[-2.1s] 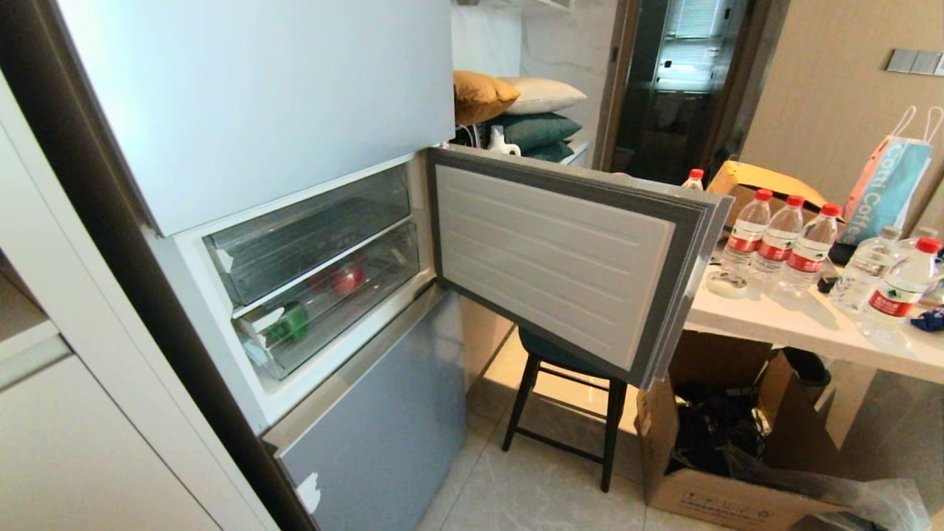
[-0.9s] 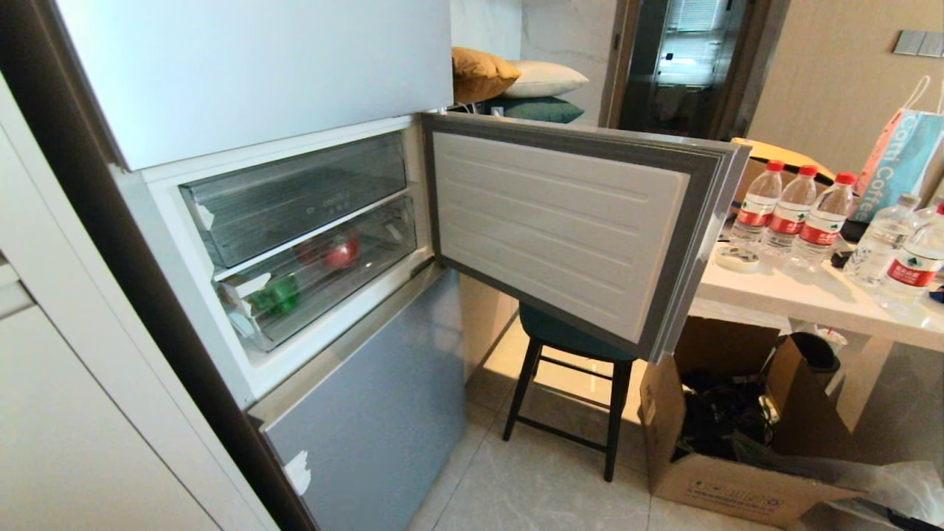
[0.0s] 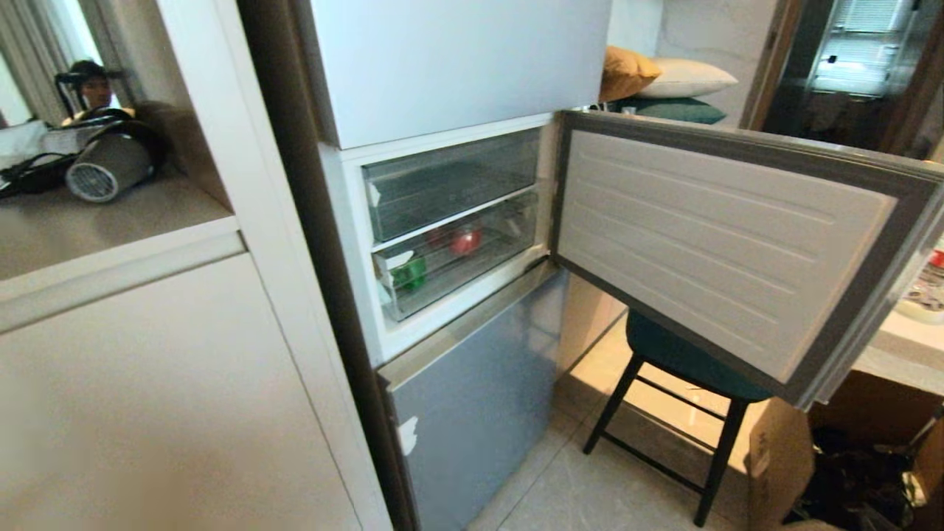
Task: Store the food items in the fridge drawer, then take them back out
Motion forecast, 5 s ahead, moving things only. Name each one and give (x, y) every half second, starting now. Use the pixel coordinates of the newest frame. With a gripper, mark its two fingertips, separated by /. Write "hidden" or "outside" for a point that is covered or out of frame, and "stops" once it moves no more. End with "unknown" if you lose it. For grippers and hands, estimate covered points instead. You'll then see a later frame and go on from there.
clear plastic fridge drawer: (454, 254) (596, 258) (753, 281) (826, 295) stops
green bell pepper: (406, 271) (537, 270) (677, 286) (742, 297) stops
red apple: (466, 239) (598, 247) (747, 270) (818, 283) stops
red apple: (440, 236) (571, 242) (715, 259) (782, 270) stops
robot's right gripper: outside outside outside outside outside outside (907, 350)/(910, 351) (913, 346)/(915, 347) (899, 318)/(901, 318) (874, 317)/(876, 318) (829, 321)/(830, 321)

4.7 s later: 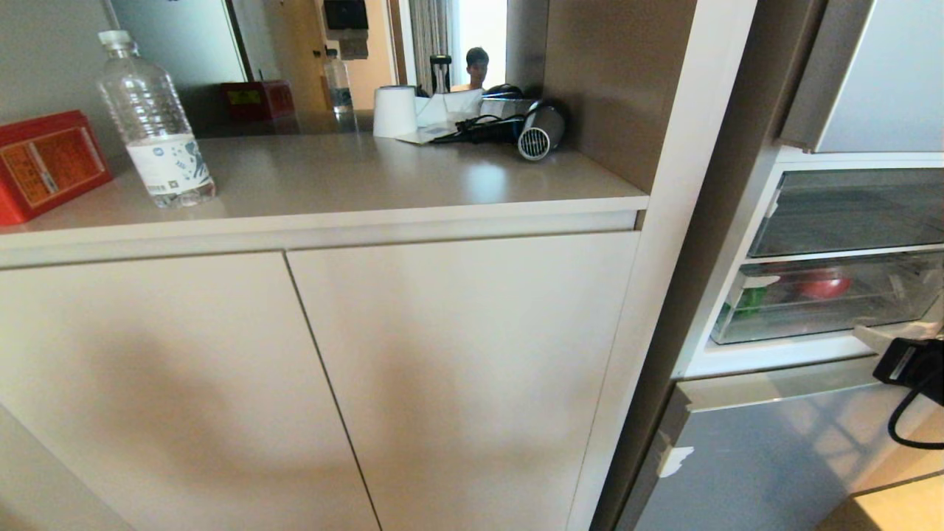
robot's right gripper: (854, 324)/(856, 324) (796, 330)/(809, 330) (761, 308)/(797, 306) (747, 309)/(791, 306) (748, 310)/(799, 307) (737, 303)/(789, 299) (730, 296)/(783, 292) stops

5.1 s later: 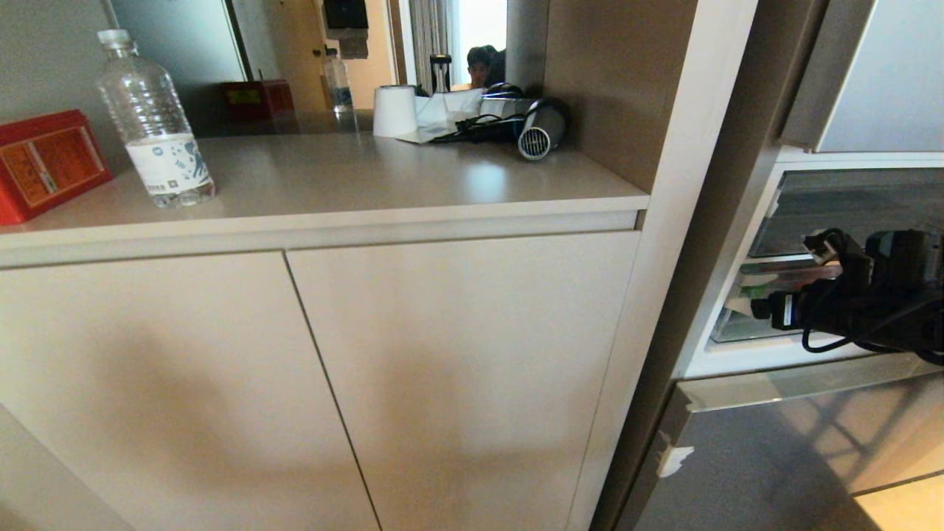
robot's right gripper: (727, 294)/(779, 290) (733, 292)/(787, 288) (730, 291)/(783, 287) (727, 288)/(780, 284) (727, 291)/(779, 287) (721, 291)/(773, 286) (725, 290)/(767, 287) (738, 293)/(739, 292) (727, 294)/(729, 293) (733, 299)/(735, 299) (743, 310)/(745, 310)

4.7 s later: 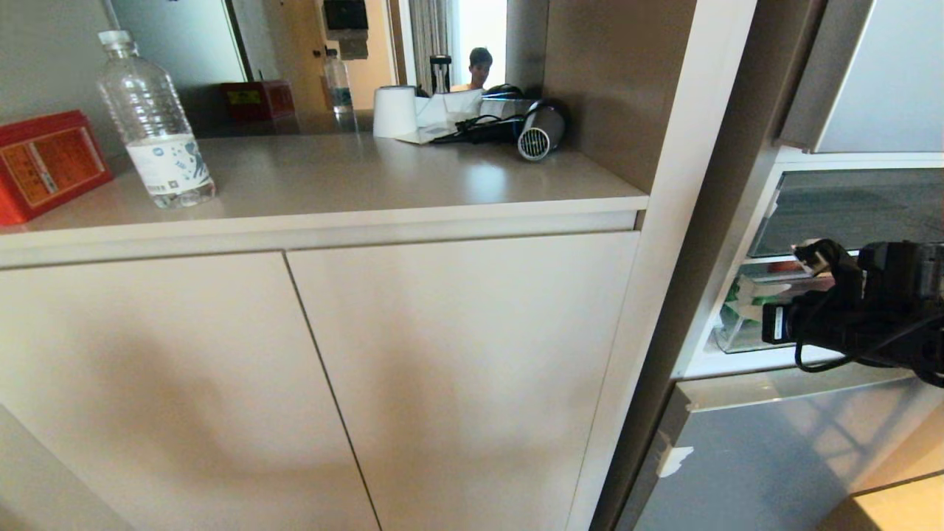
clear plastic fridge drawer: (836, 302) (840, 309) (844, 315) (845, 317) (845, 317) (845, 317) (845, 317) (846, 318) (849, 321) (855, 330) (858, 335)
green bell pepper: (754, 302) (762, 309) (770, 315) (773, 317) (773, 317) (773, 317) (773, 317) (774, 319) (778, 322) (790, 333) (797, 338)
red apple: hidden hidden (864, 307) (864, 307) (864, 307) (864, 307) (864, 307) (866, 308) (870, 310) (888, 322) (897, 327)
red apple: (791, 273) (800, 277) (809, 280) (813, 282) (813, 282) (813, 282) (813, 282) (814, 282) (816, 284) (829, 292) (836, 296)
golden bread roll: hidden hidden (733, 296) (733, 296) (733, 296) (733, 296) (733, 296) (734, 298) (737, 300) (745, 309) (749, 313)
robot's right gripper: (737, 303)/(739, 303) (749, 316)/(751, 316) (768, 327)/(770, 326) (790, 327)/(792, 327) (829, 278)/(831, 278) (830, 265)/(832, 265) (810, 268)/(812, 269) (809, 275)/(811, 275) (813, 283)/(815, 283) (822, 292)/(824, 292) (830, 296)/(832, 296)

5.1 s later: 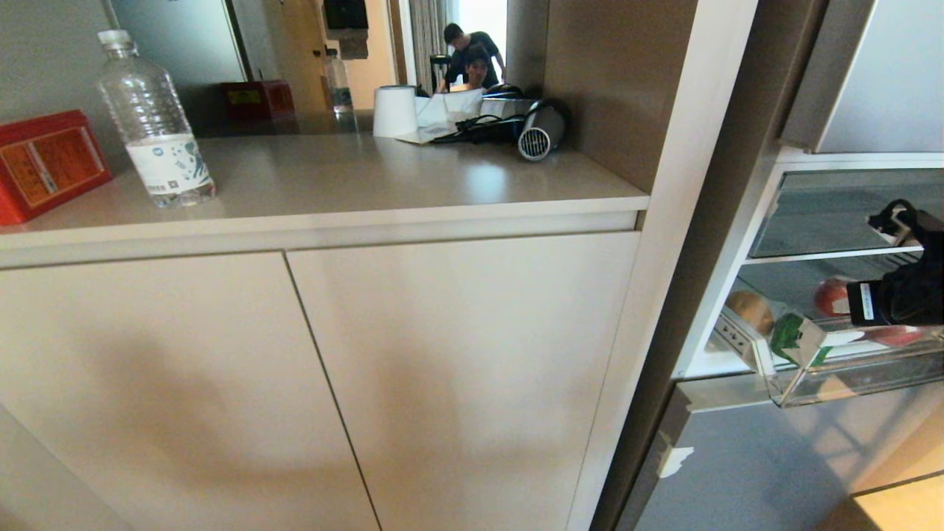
green bell pepper: (797, 338) (797, 338) (797, 338) (802, 343) (813, 351) stops
red apple: (897, 327) (897, 327) (897, 328) (904, 332) (916, 341) stops
red apple: (836, 296) (836, 296) (837, 297) (843, 301) (854, 308) stops
golden bread roll: (749, 313) (749, 313) (750, 313) (754, 317) (763, 323) stops
robot's right gripper: (832, 298)/(834, 298) (835, 286)/(837, 286) (848, 289)/(850, 289) (863, 300)/(865, 300) (871, 311)/(873, 311) (855, 291)/(857, 291) (841, 299)/(842, 299) (844, 311)/(846, 311) (850, 315)/(851, 315) (861, 319)/(863, 319) (855, 324)/(857, 324)

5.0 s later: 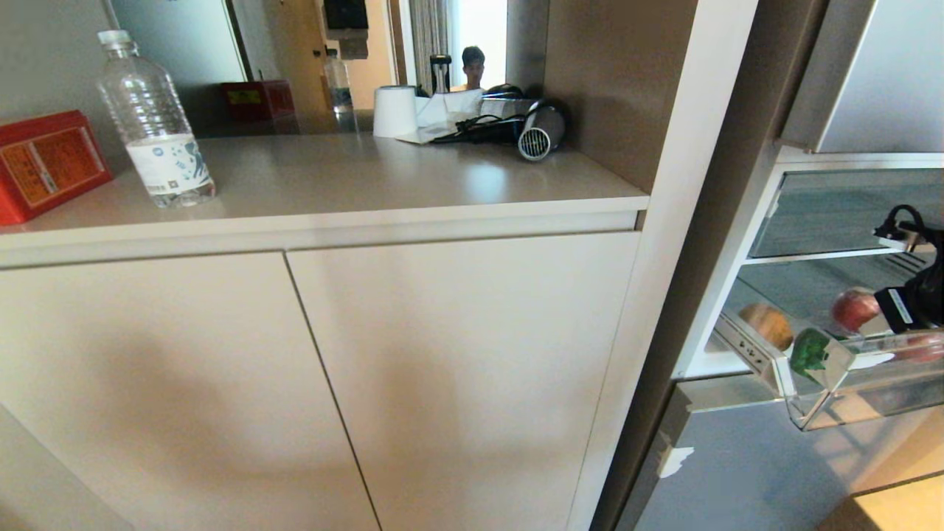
clear plastic fridge drawer: (869, 347) (869, 347) (855, 370) (846, 385) stops
green bell pepper: (816, 353) (816, 353) (803, 377) (795, 393) stops
red apple: (919, 341) (919, 341) (892, 361) (876, 376) (875, 378) (875, 378) (875, 378) (875, 378) (880, 379) stops
red apple: (857, 310) (857, 310) (842, 335) (832, 350) stops
golden bread roll: (765, 324) (765, 324) (753, 349) (745, 365) stops
robot's right gripper: (855, 324)/(857, 324) (842, 319)/(843, 319) (840, 318)/(841, 318) (834, 338)/(835, 338) (820, 351)/(821, 351) (807, 357)/(825, 356) (786, 364)/(828, 362) (778, 373)/(825, 364) (773, 384)/(821, 372) (773, 391)/(822, 379) (776, 393)/(816, 383)

